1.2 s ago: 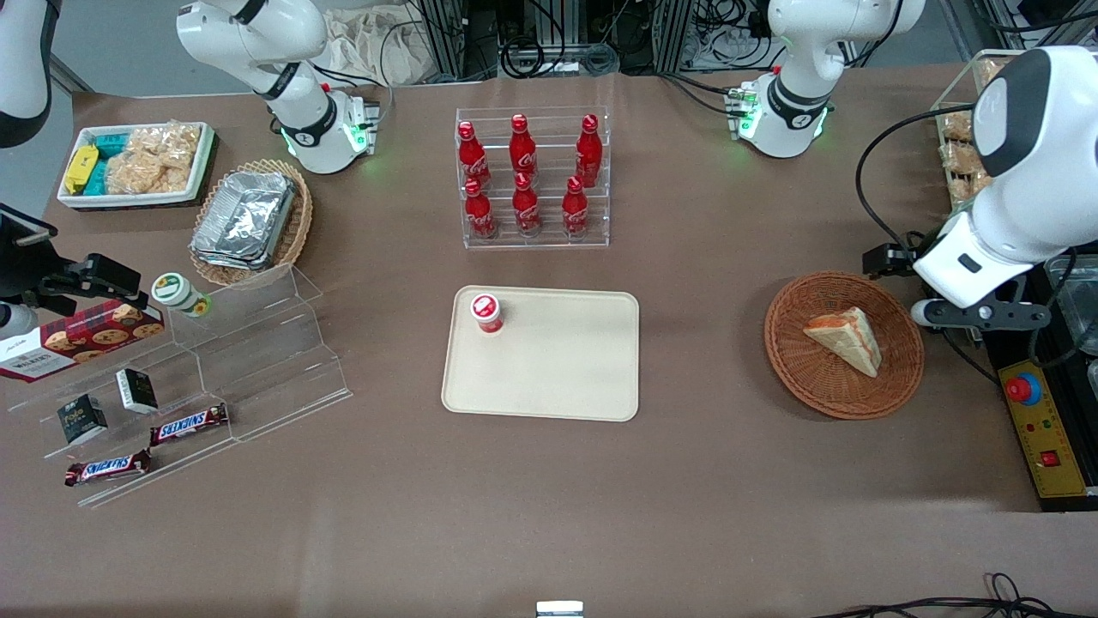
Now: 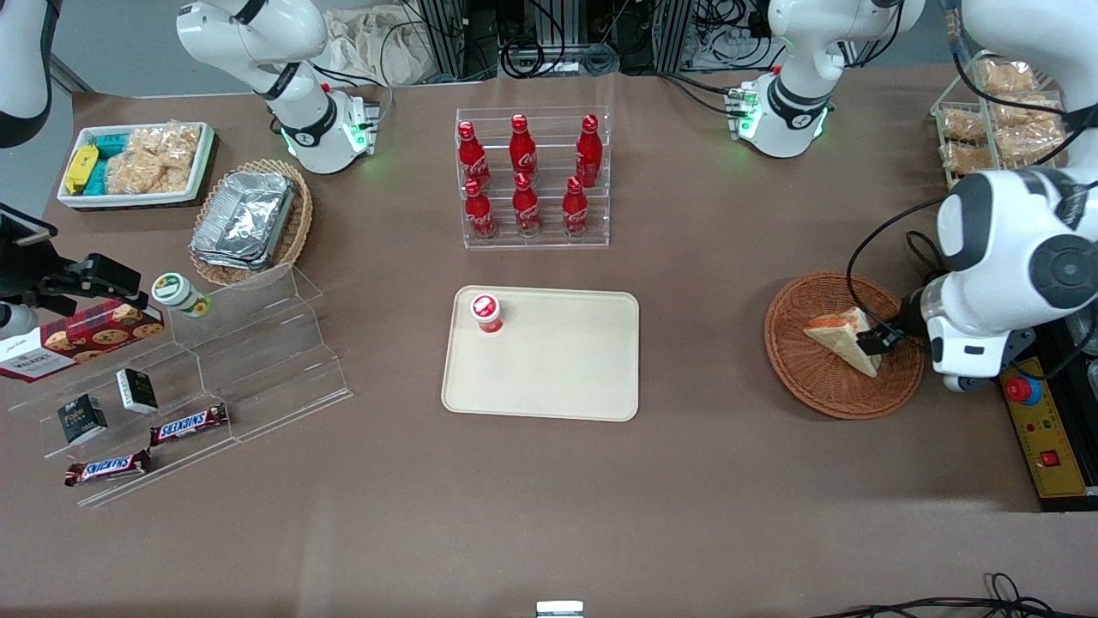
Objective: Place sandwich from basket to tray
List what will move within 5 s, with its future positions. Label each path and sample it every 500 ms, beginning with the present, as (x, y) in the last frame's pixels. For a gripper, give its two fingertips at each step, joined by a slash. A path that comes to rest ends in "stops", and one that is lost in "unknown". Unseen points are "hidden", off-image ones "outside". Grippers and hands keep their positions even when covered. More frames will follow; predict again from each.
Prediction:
wrapped triangular sandwich: (846, 338) (846, 338) (846, 338) (851, 345) (853, 351) (776, 358) hidden hidden hidden (609, 366) (609, 366)
gripper: (872, 347)/(912, 313) (856, 354)/(883, 315) (842, 348)/(866, 311) (853, 350)/(864, 334) (874, 347)/(881, 340) (786, 351)/(797, 348) (638, 366)/(647, 364) (606, 352)/(618, 351) (603, 369)/(649, 362) (727, 342)/(786, 329) (821, 274)/(882, 268)

